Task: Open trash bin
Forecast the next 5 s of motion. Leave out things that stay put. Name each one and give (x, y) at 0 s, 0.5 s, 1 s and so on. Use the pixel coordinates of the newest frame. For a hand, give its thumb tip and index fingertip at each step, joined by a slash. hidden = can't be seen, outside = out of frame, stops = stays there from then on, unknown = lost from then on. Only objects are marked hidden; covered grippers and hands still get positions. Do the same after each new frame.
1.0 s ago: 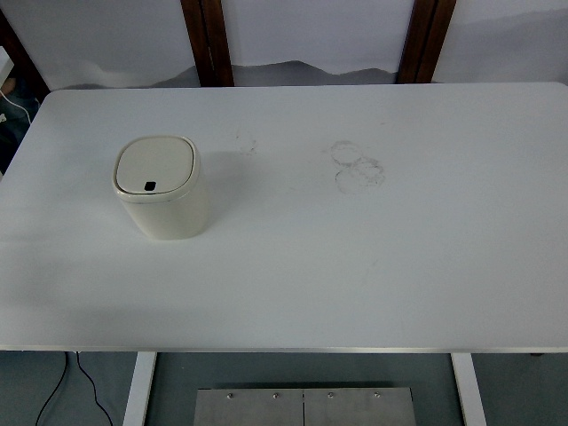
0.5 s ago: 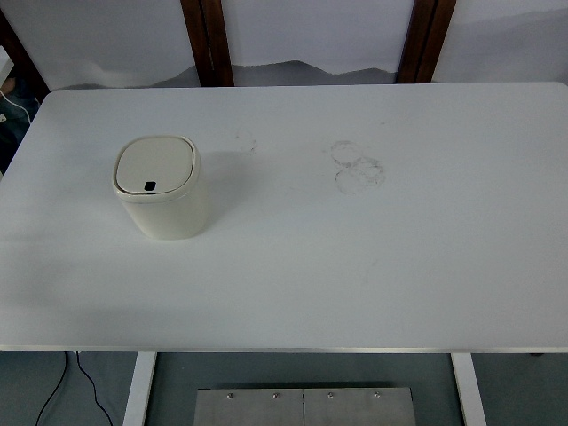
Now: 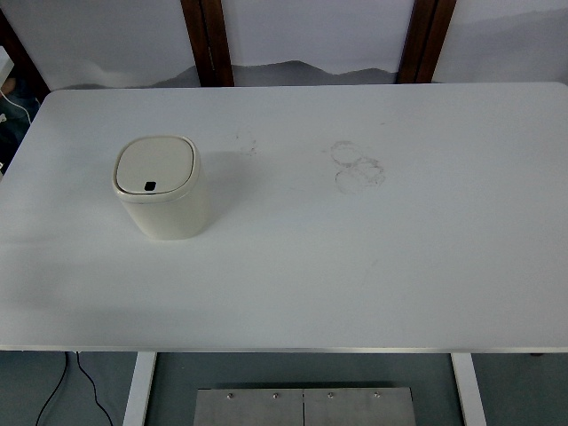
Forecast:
black and white robot hand: outside outside outside outside (50, 43)/(62, 73) (122, 61)/(117, 78) (169, 109)/(164, 118) (157, 147)/(161, 139) (151, 173)/(158, 161) (149, 182)/(156, 170) (150, 183)/(157, 171)

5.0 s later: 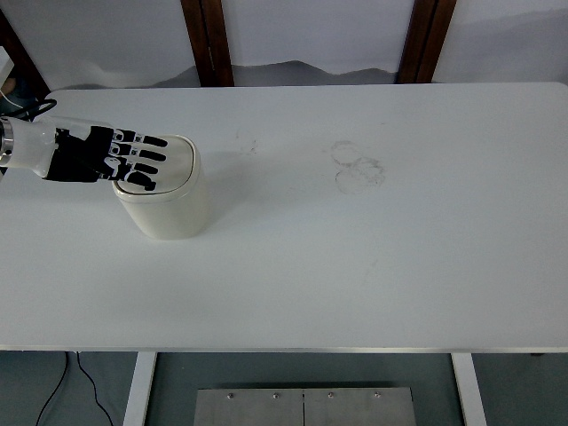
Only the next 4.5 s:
small cream lidded trash bin: (162, 187) (161, 189) (149, 192) (143, 192) (136, 177) stops
black and white robot hand: (150, 183)/(157, 171) (149, 188)/(155, 175) (145, 188)/(151, 173) (141, 171)/(148, 158) (134, 99)/(145, 83) outside outside outside outside outside

